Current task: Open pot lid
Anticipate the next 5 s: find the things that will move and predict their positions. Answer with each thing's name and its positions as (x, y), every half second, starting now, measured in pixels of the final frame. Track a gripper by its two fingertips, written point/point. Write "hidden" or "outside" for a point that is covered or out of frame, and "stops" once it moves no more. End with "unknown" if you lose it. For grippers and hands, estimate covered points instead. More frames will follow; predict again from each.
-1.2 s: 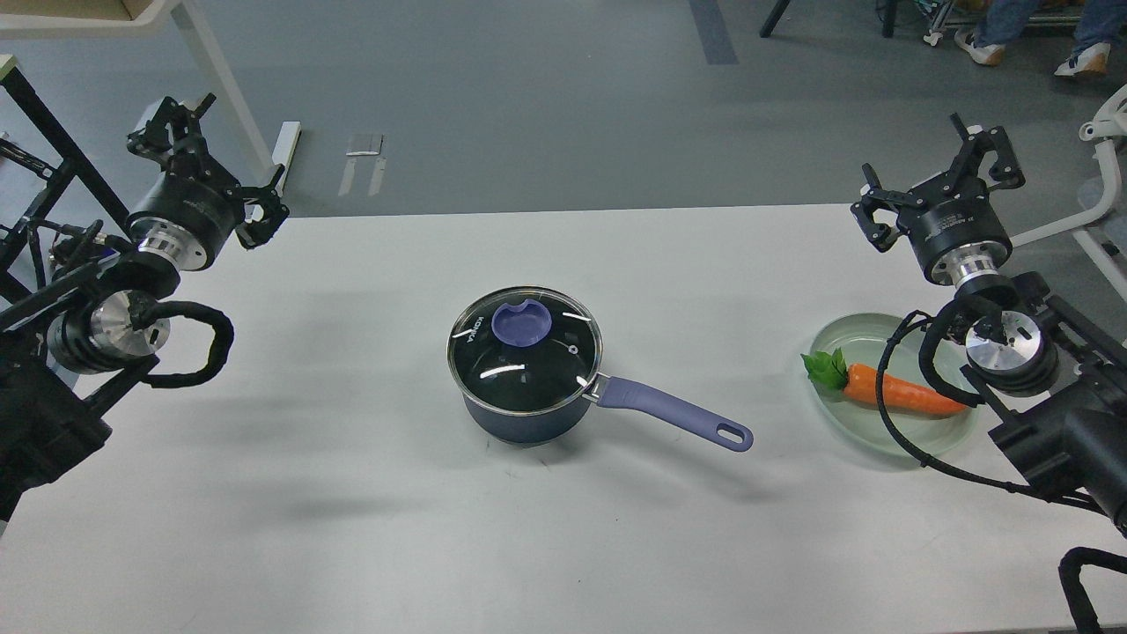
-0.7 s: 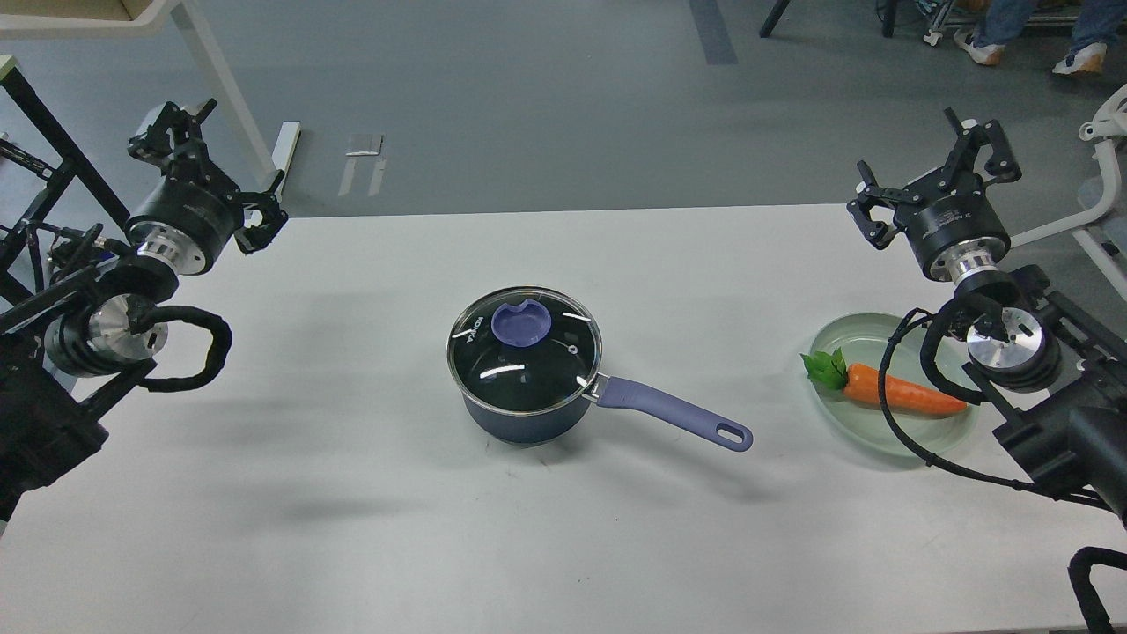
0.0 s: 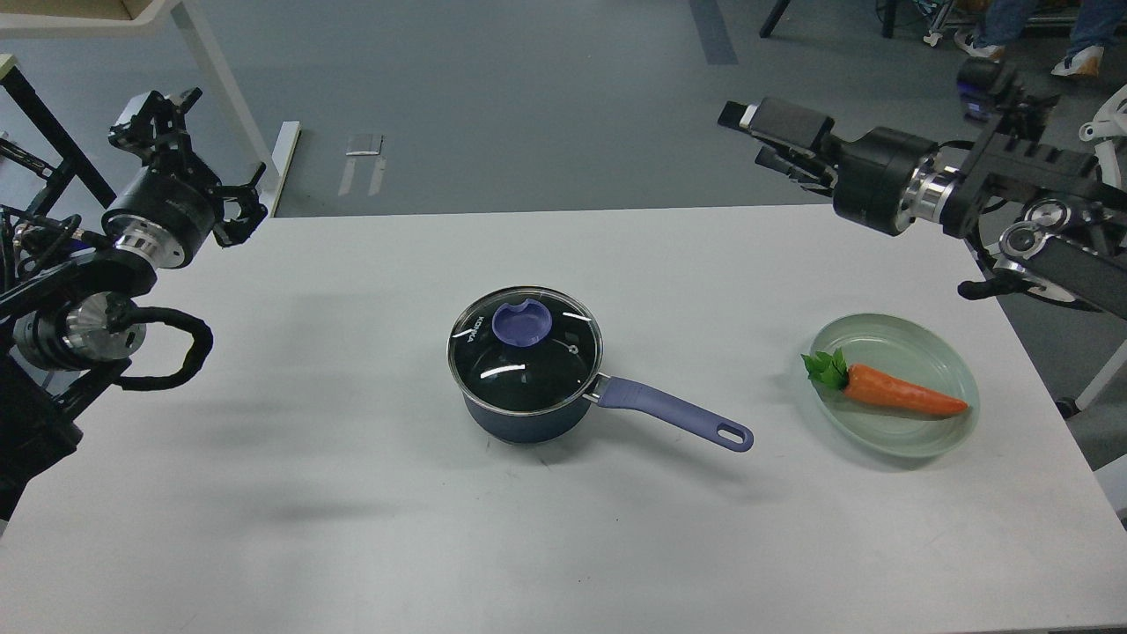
glass lid with purple knob: (523, 350) (523, 350) (523, 350) (524, 348) (526, 343) (522, 343) (521, 346) (521, 348) (520, 343) (415, 351) (299, 365)
robot's left gripper: (190, 93)/(251, 160) (198, 93)/(258, 160) (188, 91)/(249, 159) (179, 88)/(240, 156) (166, 80)/(228, 150) (419, 44)/(396, 92) (565, 279)/(521, 242) (547, 341)/(518, 294) (534, 328)/(519, 305) (357, 284)/(338, 265) (247, 352)/(224, 333)
robot's right gripper: (729, 105)/(761, 147) (650, 378)/(690, 338) (646, 447)/(666, 408) (655, 410)/(664, 392) (656, 413)/(664, 399) stops

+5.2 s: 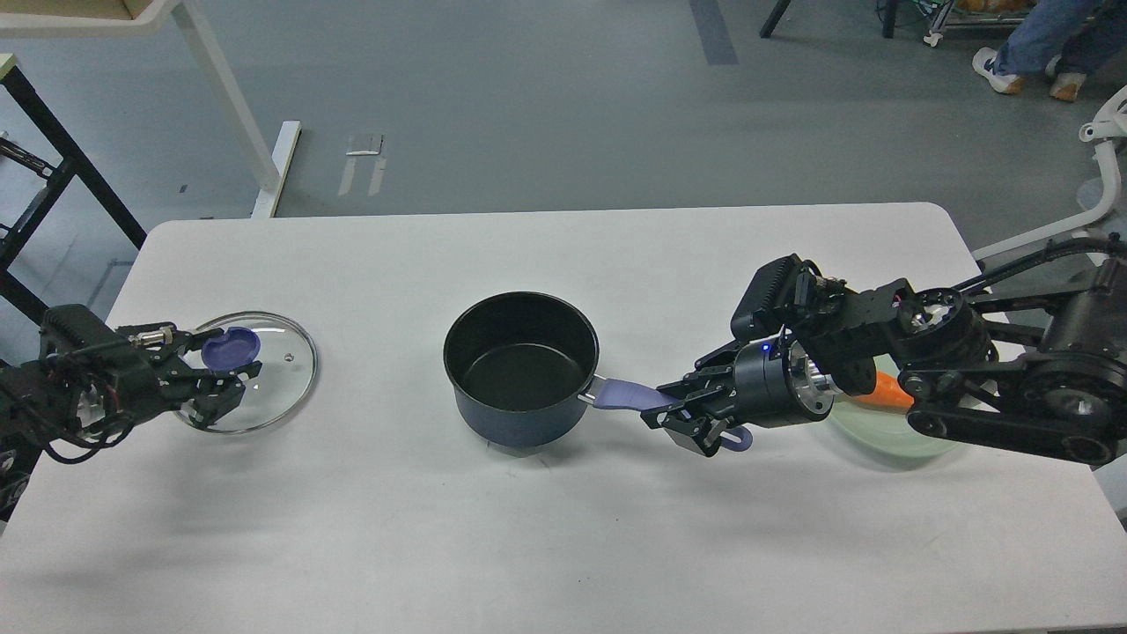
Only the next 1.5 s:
robot's left gripper: (253, 363)/(226, 341) (249, 328)/(189, 298) (200, 100)/(149, 126) (246, 9)/(238, 74)
robot's right gripper: (649, 416)/(656, 403) (635, 424)/(668, 374) (634, 279)/(683, 245) outside/(824, 19)

